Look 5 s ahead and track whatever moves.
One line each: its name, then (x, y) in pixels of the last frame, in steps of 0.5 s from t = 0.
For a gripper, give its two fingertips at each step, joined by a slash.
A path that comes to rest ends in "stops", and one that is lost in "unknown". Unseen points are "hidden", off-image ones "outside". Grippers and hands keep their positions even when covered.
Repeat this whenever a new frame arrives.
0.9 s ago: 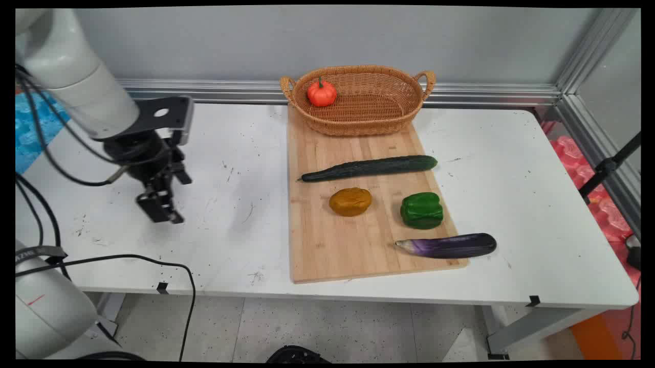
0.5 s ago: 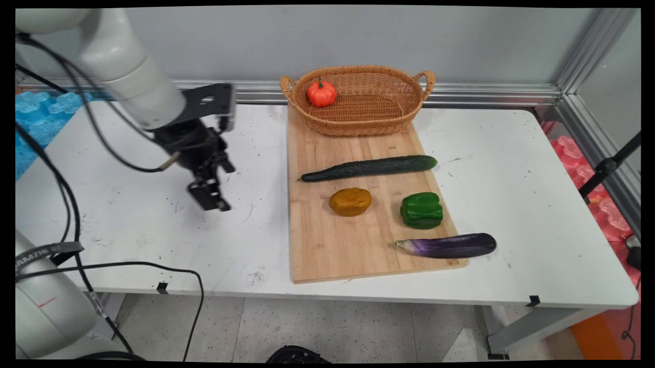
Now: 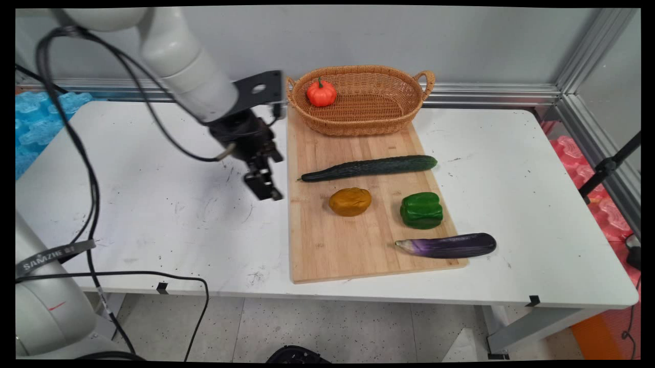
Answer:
yellow-brown potato: (350, 201) (350, 201) (350, 201) (350, 201) (351, 200) (351, 198) (356, 183) (364, 150) (364, 123) (365, 96) (363, 84)
black robot gripper: (278, 197)/(279, 159) (326, 197)/(324, 160) (339, 204)/(336, 167) (350, 210)/(345, 174) (356, 212)/(351, 180) (357, 209)/(353, 185) (362, 193)/(358, 174) (368, 159)/(366, 141) (369, 132)/(366, 115) (370, 104)/(367, 88) (368, 92)/(365, 76)

